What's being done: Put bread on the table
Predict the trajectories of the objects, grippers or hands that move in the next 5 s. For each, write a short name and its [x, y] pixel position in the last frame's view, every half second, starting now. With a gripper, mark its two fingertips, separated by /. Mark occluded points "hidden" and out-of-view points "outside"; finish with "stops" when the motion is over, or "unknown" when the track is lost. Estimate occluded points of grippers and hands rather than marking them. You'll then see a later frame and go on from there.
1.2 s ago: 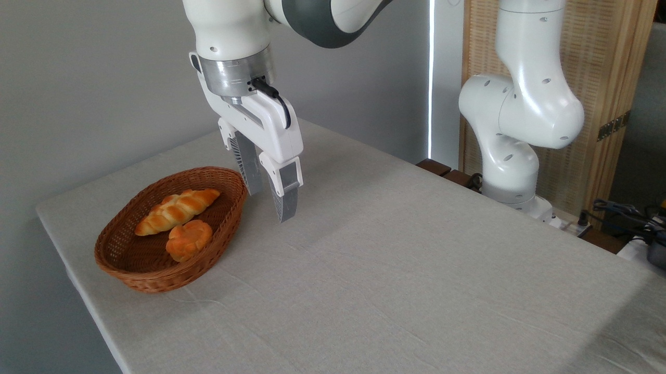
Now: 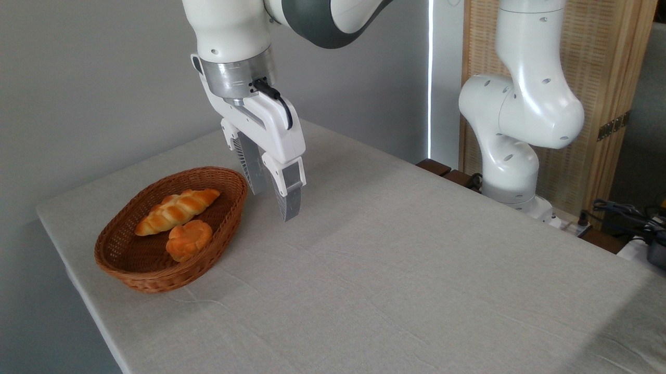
robot gripper: [256, 194]/[286, 221] [256, 194]/[286, 221] [256, 194]/[286, 221] [257, 195]/[287, 222] [257, 195]/[287, 222] [257, 195]/[287, 222] [257, 195]/[287, 222] [255, 195]/[285, 222] [231, 190]/[259, 217] [191, 188]/[219, 213] [168, 211]/[194, 238]

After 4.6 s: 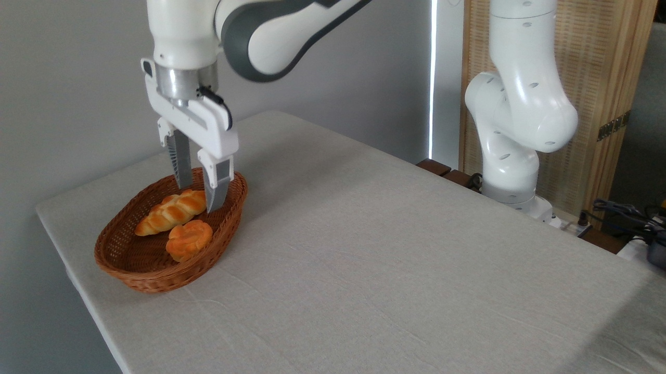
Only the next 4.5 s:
orange muffin-shaped bread: [189, 241] [189, 241] [189, 242] [187, 242] [178, 235] [193, 213] [238, 243] [267, 263] [274, 273] [283, 287]
robot gripper: [183, 188]/[211, 213] [164, 217]/[189, 244] [168, 232]/[188, 252] [171, 242]/[184, 257] [162, 232]/[172, 245] [172, 209]/[187, 223] [217, 239]/[234, 255] [245, 258]/[263, 276] [242, 258]/[267, 280] [237, 257]/[270, 283]

